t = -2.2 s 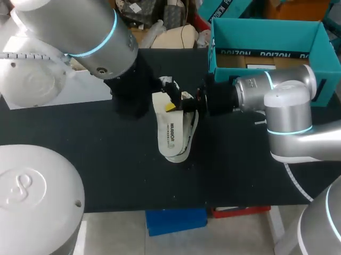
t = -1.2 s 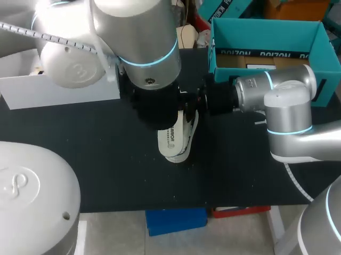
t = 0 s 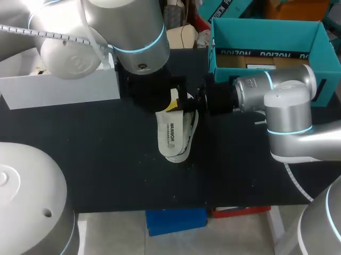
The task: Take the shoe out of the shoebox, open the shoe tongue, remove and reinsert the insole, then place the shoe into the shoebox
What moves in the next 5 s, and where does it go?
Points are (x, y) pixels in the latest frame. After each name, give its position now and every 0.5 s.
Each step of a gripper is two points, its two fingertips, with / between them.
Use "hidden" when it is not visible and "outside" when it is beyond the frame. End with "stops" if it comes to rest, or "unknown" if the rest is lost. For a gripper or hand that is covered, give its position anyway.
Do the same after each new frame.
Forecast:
robot's left gripper: (182, 104)/(150, 109) (179, 78)/(149, 83) (180, 62)/(152, 68) (184, 72)/(155, 76) (184, 97)/(153, 102) (185, 123)/(152, 127) (184, 117)/(153, 127) (166, 115)/(139, 129) (162, 114)/(140, 131) (152, 123)/(135, 139) (141, 133)/(136, 150)

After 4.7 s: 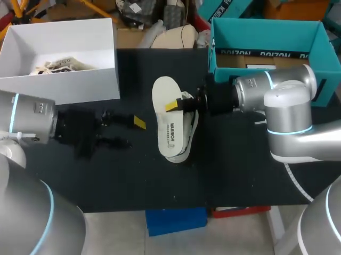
white insole: (168, 117) (168, 117) (168, 117) (168, 117) (168, 117) (168, 117) (168, 117) (167, 122) (152, 135) (144, 144) (140, 151)
robot's left gripper: (146, 126)/(134, 143) (140, 132)/(138, 149) (139, 132)/(140, 149) (146, 127)/(148, 143) (157, 121)/(158, 131) (165, 119)/(165, 126) (170, 119)/(170, 122) (170, 124)/(170, 124) (153, 137)/(153, 138) (145, 143)/(145, 144) (142, 152)/(142, 153)
robot's right gripper: (165, 110)/(165, 110) (165, 110)/(165, 110) (165, 110)/(165, 110) (165, 110)/(165, 110) (165, 110)/(165, 110) (165, 110)/(165, 110) (165, 110)/(165, 110) (167, 105)/(169, 111) (183, 108)/(192, 123) (195, 113)/(206, 127) (202, 118)/(215, 130)

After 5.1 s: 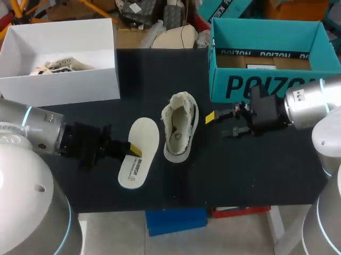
white insole: (139, 152) (143, 158) (144, 155) (157, 152) (166, 146) (172, 137) (176, 131) (176, 134) (175, 135) (176, 132) (178, 126)
robot's left gripper: (141, 154)/(140, 155) (145, 159)/(144, 160) (145, 158)/(144, 159) (156, 154)/(155, 155) (167, 150)/(166, 150) (173, 143)/(172, 144) (181, 131)/(177, 134) (179, 132)/(171, 139) (168, 142)/(163, 146) (165, 145)/(164, 146) (169, 136)/(169, 136)
robot's right gripper: (205, 121)/(218, 133) (221, 137)/(237, 149) (229, 137)/(246, 149) stops

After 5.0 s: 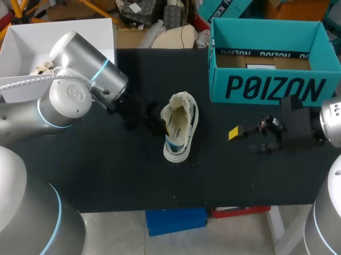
robot's left gripper: (169, 136)/(169, 136) (171, 137)/(170, 137) (173, 143)/(172, 144) (177, 139)/(168, 142) (176, 133)/(169, 134) (171, 139)/(171, 139) (172, 143)/(172, 143) (173, 147)/(173, 147) (177, 144)/(177, 144) (179, 106)/(179, 106) (179, 88)/(179, 88)

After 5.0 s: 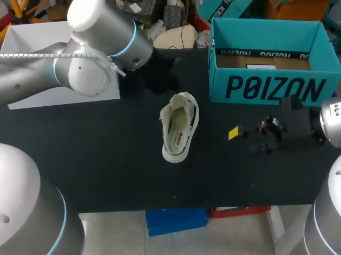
robot's left gripper: (179, 88)/(179, 88) (184, 100)/(184, 100) (176, 110)/(176, 110) (176, 121)/(176, 121) (171, 115)/(171, 115) (166, 107)/(149, 114) (171, 111)/(145, 119) (171, 111)/(145, 119) (171, 111)/(145, 119) (168, 114)/(143, 119) (162, 120)/(151, 119)

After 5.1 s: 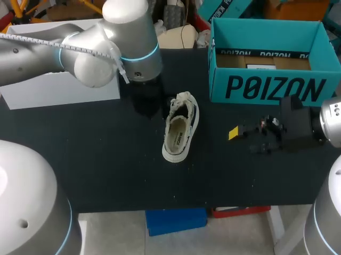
white insole: (179, 129) (179, 129) (179, 129) (179, 129) (179, 129) (180, 128) (182, 118) (183, 87) (159, 56) (104, 41) (60, 30)
black and white sneaker: (180, 127) (180, 127) (180, 127) (180, 127) (180, 127) (180, 127) (182, 116) (182, 85) (156, 52) (102, 36) (58, 23)
robot's left gripper: (165, 119)/(154, 119) (175, 113)/(159, 113) (175, 117)/(159, 117) (171, 123)/(159, 123) (171, 126)/(161, 126) (168, 127)/(168, 127) (173, 118)/(172, 118) (174, 93)/(173, 93) (150, 47)/(149, 48) (91, 30)/(90, 31) (54, 33)/(54, 33)

